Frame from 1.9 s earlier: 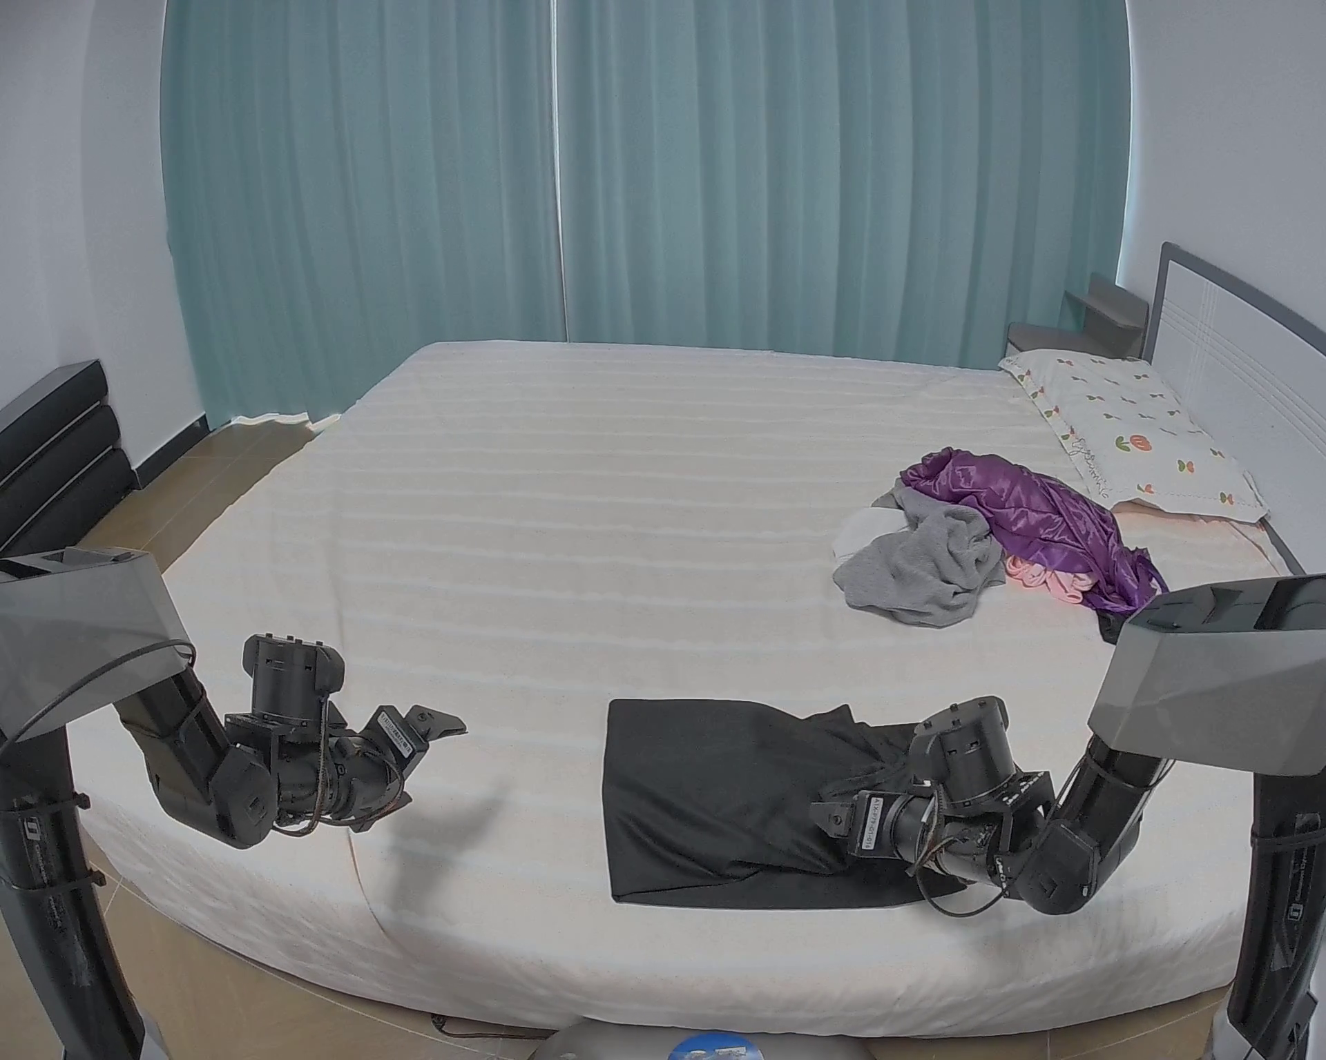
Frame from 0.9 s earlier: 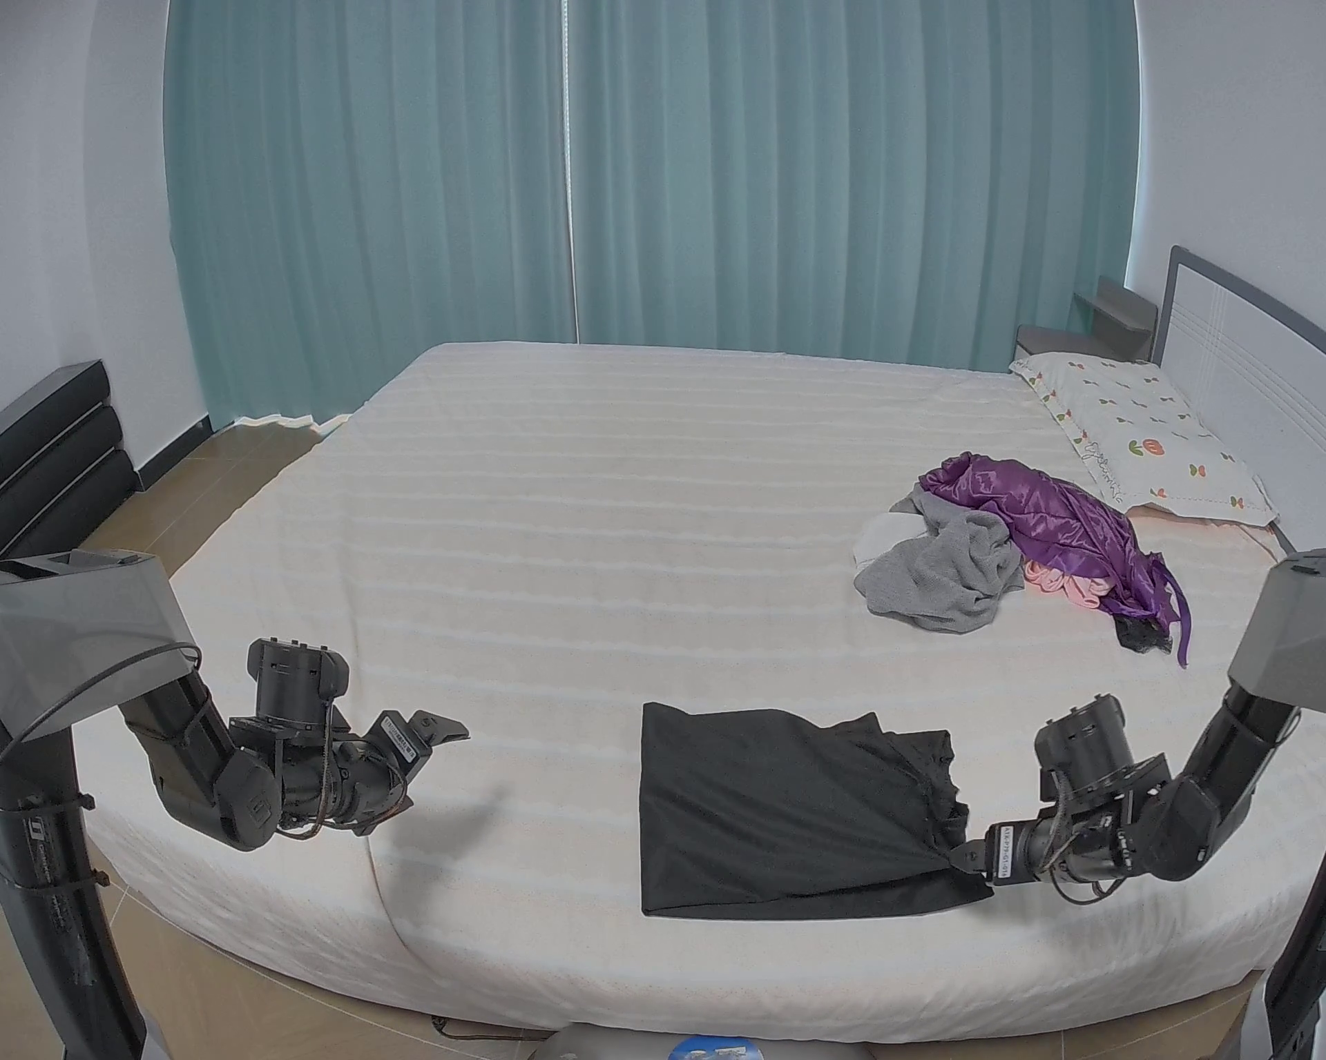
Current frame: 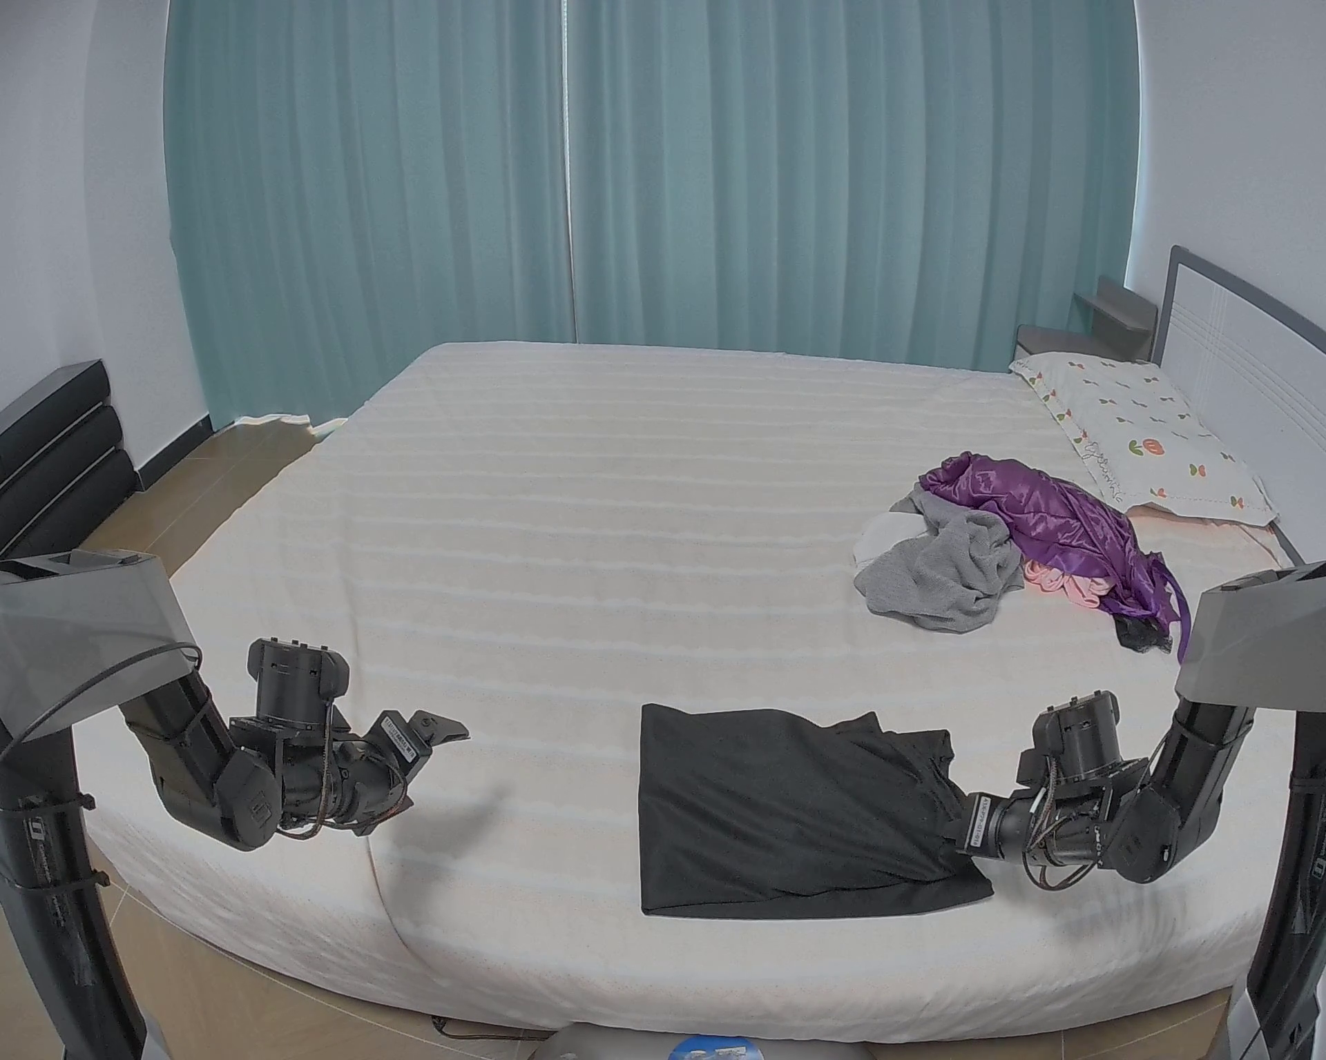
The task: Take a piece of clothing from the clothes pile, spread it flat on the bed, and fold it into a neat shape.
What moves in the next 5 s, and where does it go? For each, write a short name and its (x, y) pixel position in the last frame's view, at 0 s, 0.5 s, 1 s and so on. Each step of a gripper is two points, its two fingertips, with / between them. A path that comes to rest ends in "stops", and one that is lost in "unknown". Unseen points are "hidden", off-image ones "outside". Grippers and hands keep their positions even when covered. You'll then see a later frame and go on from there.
robot's left gripper: (410, 797)/(463, 731) (412, 799)/(466, 733) (412, 798)/(466, 733) (413, 798)/(466, 732) (411, 797)/(464, 731) (414, 800)/(468, 735) (409, 796)/(464, 731) (487, 750)/(548, 689) (580, 729)/(654, 684) (627, 740)/(704, 700) (652, 718)/(657, 716)
robot's right gripper: (948, 830)/(959, 832) (966, 864)/(979, 867) (913, 736)/(976, 772) (870, 725)/(922, 755) (909, 739)/(912, 741) (947, 718)/(950, 720) (962, 711)/(965, 713) (927, 692)/(974, 741) (910, 695)/(957, 746) stops

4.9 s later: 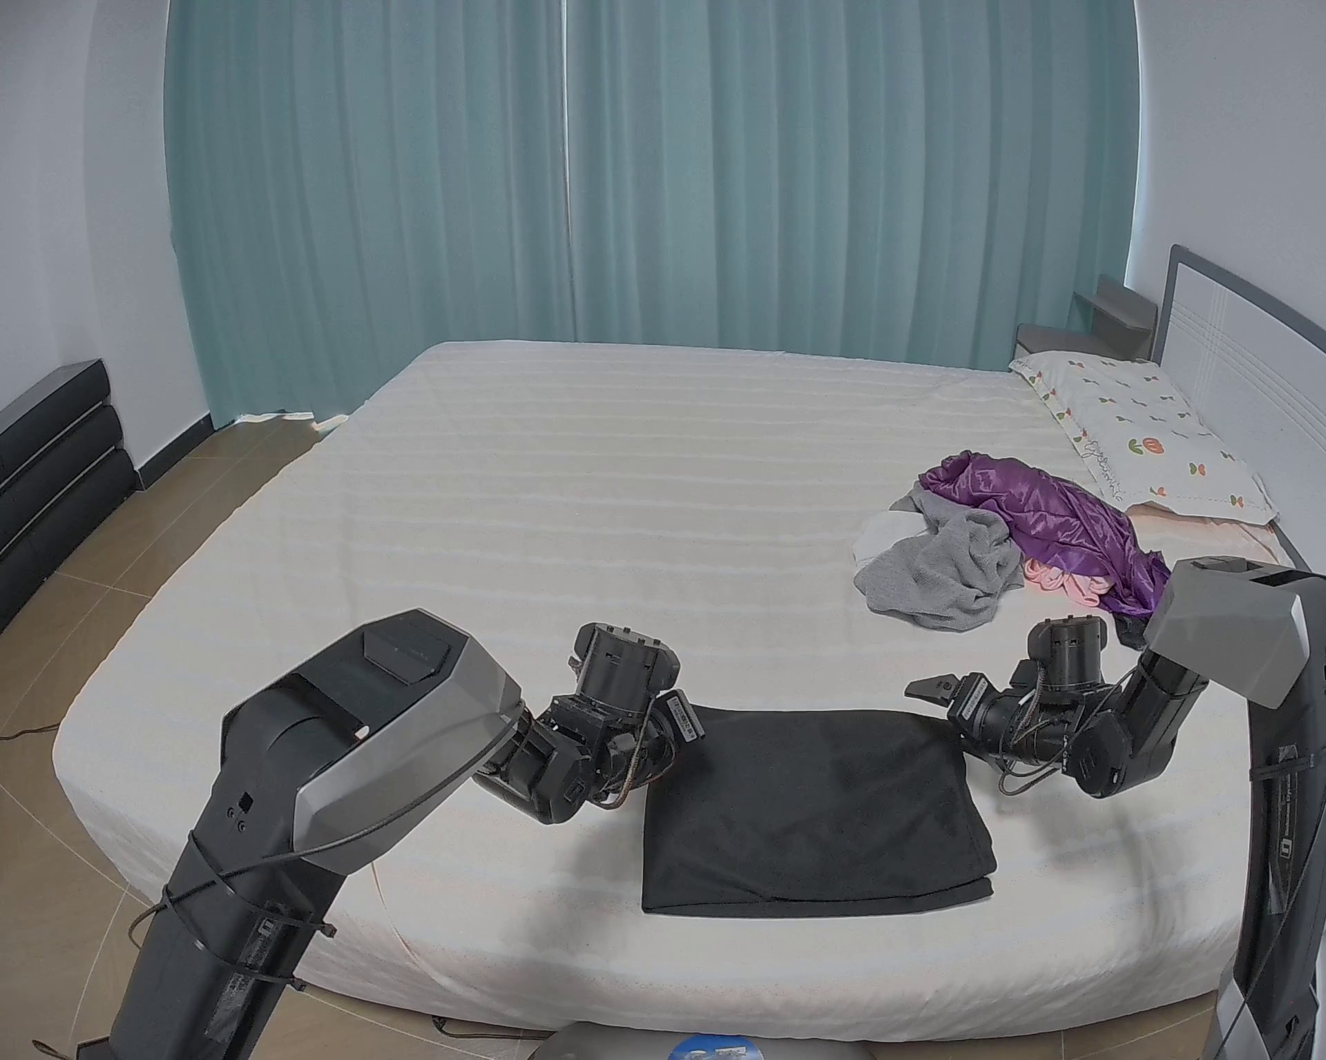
robot's left gripper: (661, 722)/(668, 719) (644, 726)/(649, 723) (652, 718)/(657, 715) (652, 720)/(657, 718) (652, 719)/(657, 716) (643, 726)/(665, 713) (603, 737)/(672, 683) (523, 771)/(589, 709) (505, 769)/(568, 705) stops
robot's right gripper: (910, 692)/(957, 742) (900, 690)/(948, 738) (902, 665)/(948, 713) (905, 697)/(935, 721) (937, 708)/(939, 710) (935, 708)/(941, 714) (934, 716)/(979, 766) (945, 811)/(994, 842) (982, 858)/(985, 859) (957, 828)/(1015, 852) (930, 711)/(978, 756)

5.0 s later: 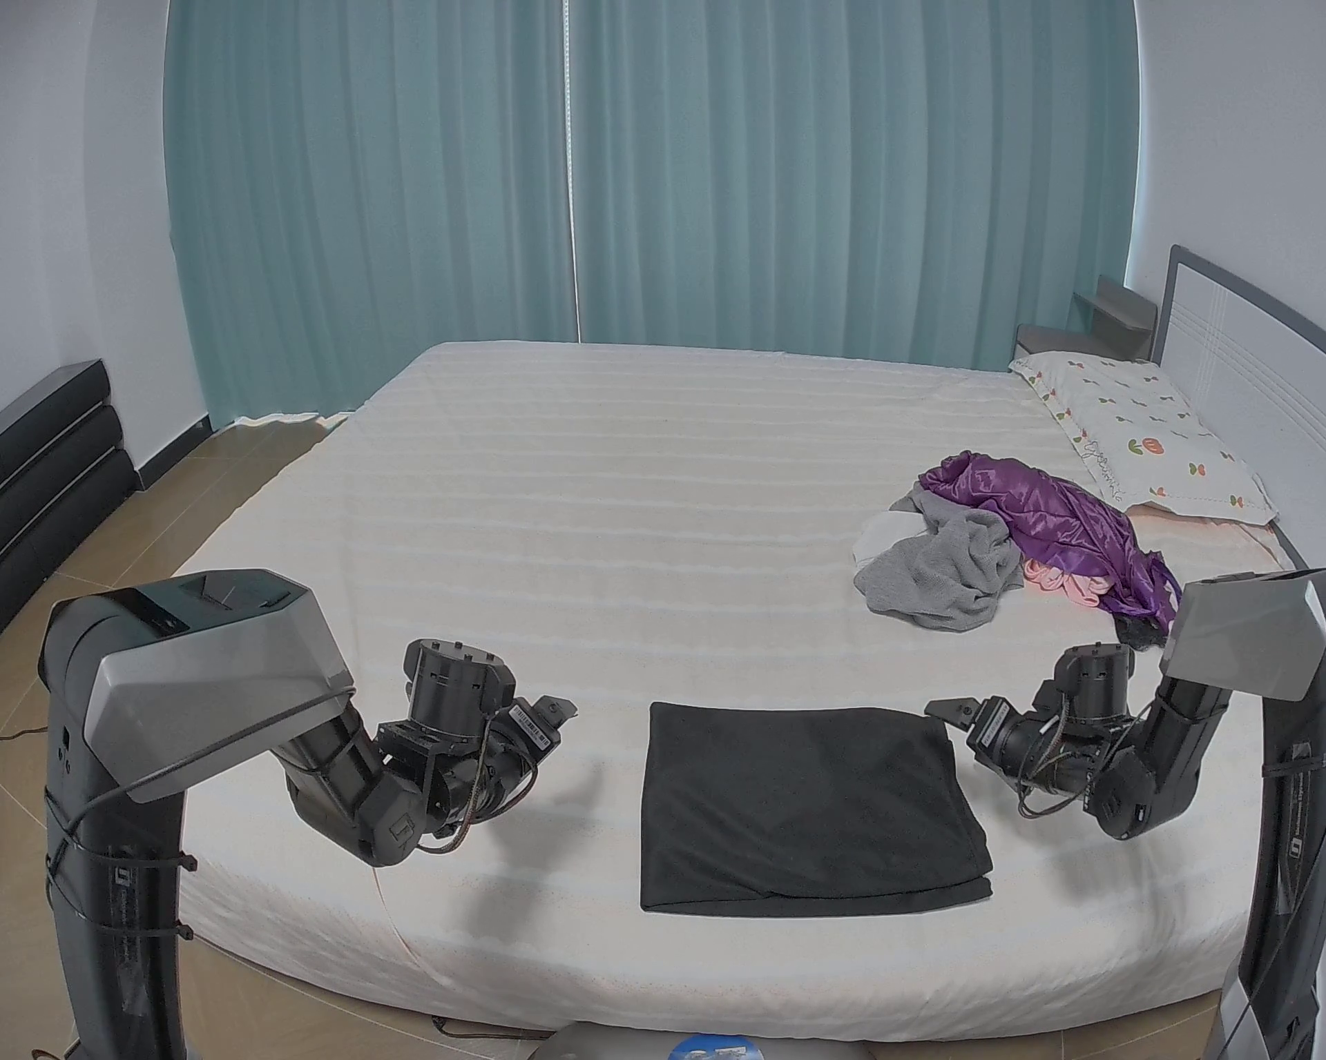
black garment: (808, 810) (808, 810) (808, 810) (808, 810) (806, 800) (793, 787) (753, 790) (706, 798) stops
robot's left gripper: (505, 771)/(568, 707) (506, 772)/(570, 709) (508, 776)/(573, 714) (507, 779)/(572, 717) (508, 779)/(572, 717) (516, 758)/(579, 694) (520, 752)/(583, 688) (519, 758)/(593, 713) (520, 773)/(598, 734) (557, 751)/(566, 747) (553, 751)/(558, 748)
robot's right gripper: (930, 711)/(978, 756) (916, 696)/(945, 723) (936, 707)/(938, 709) (925, 679)/(958, 722) (945, 661)/(977, 721) (944, 664)/(977, 724) stops

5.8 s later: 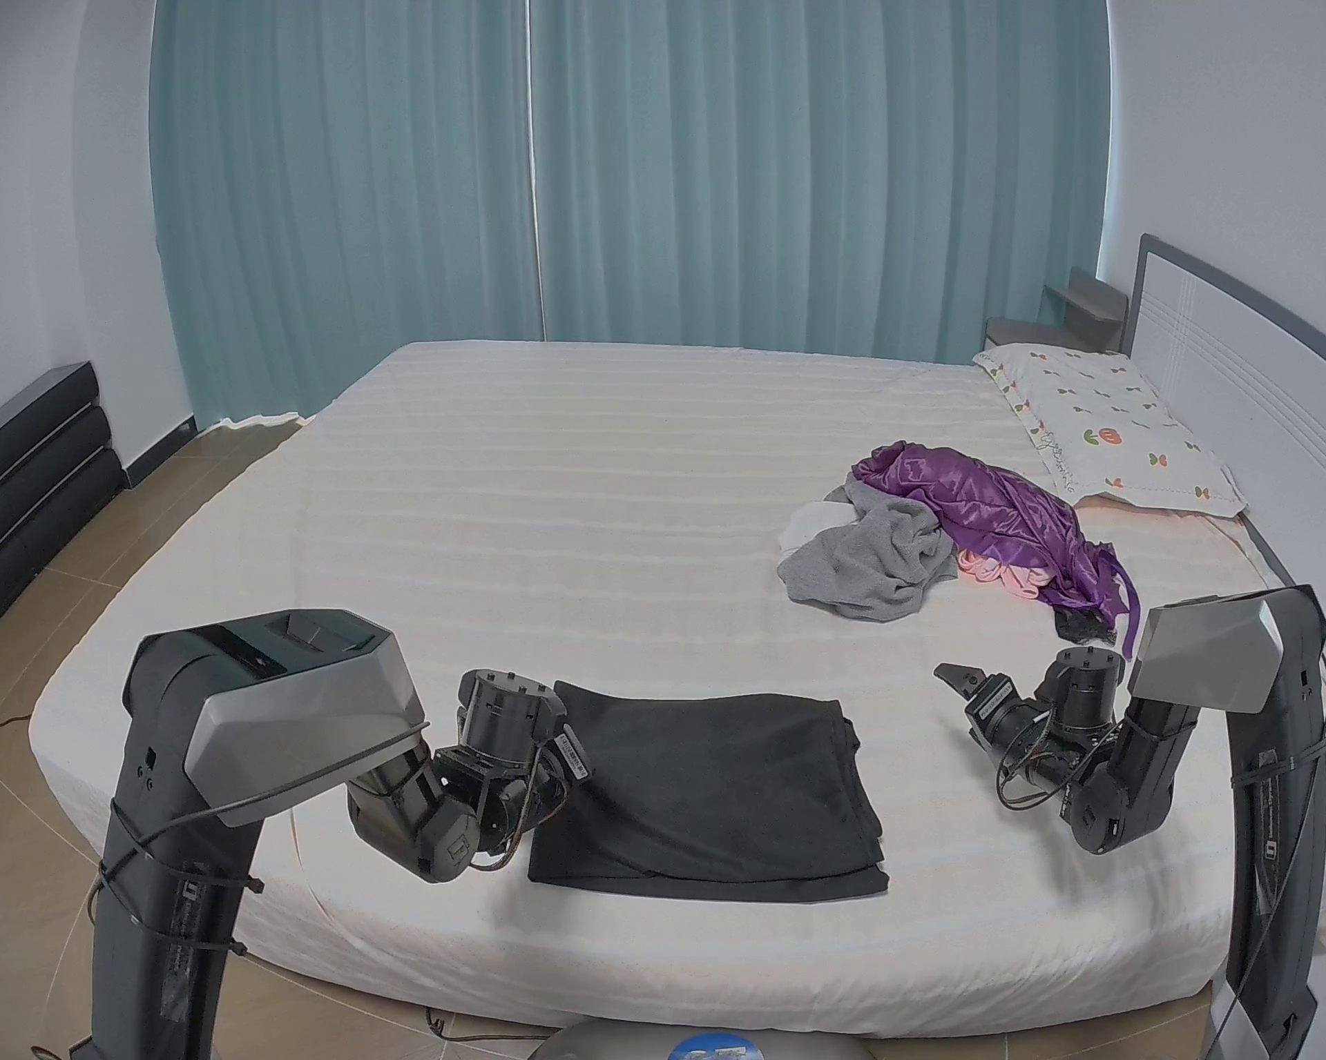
robot's left gripper: (550, 753)/(554, 750) (543, 750)/(548, 747) (537, 747)/(542, 744) (533, 744)/(538, 741) (539, 731)/(544, 728) (546, 732)/(554, 727) (515, 755)/(585, 706) (471, 742)/(529, 677) (329, 604)/(402, 536) (123, 526)/(214, 467) outside/(20, 541)
robot's right gripper: (940, 672)/(973, 731) (940, 672)/(973, 731) (940, 674)/(973, 732) (940, 674)/(973, 732) (939, 673)/(973, 731) (939, 673)/(972, 732) (937, 675)/(971, 734) (953, 679)/(988, 738) (1070, 595)/(1116, 649) (1172, 626)/(1229, 631) (1231, 813)/(1300, 759)

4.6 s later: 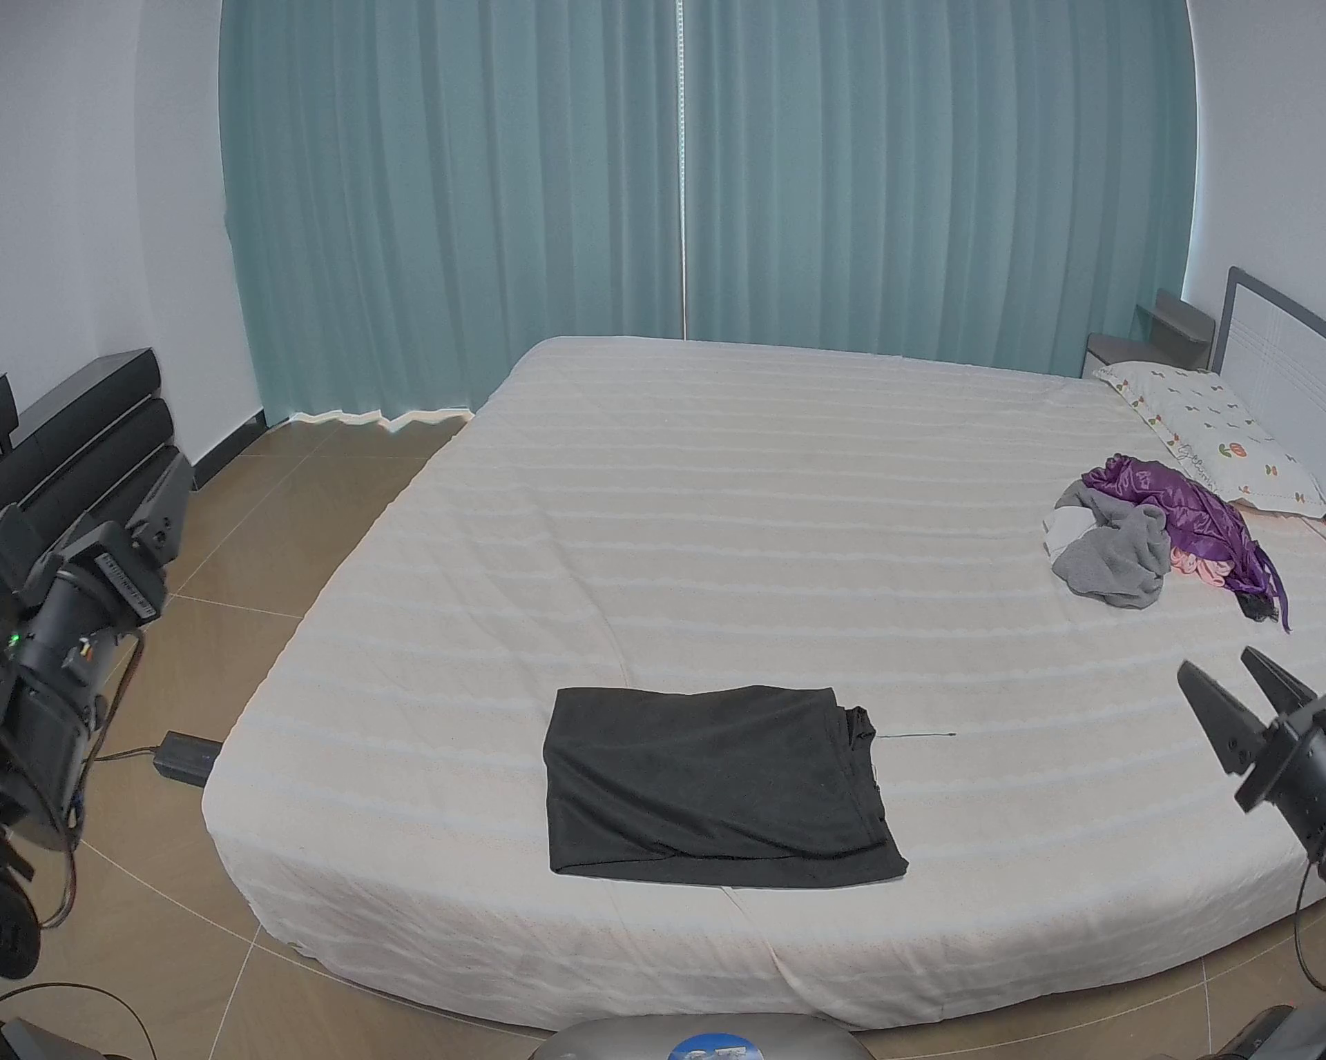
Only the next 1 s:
robot's left gripper: (84, 521)/(175, 464) outside outside
robot's right gripper: (1185, 668)/(1245, 657) (1241, 828)/(1311, 769) (1280, 851)/outside

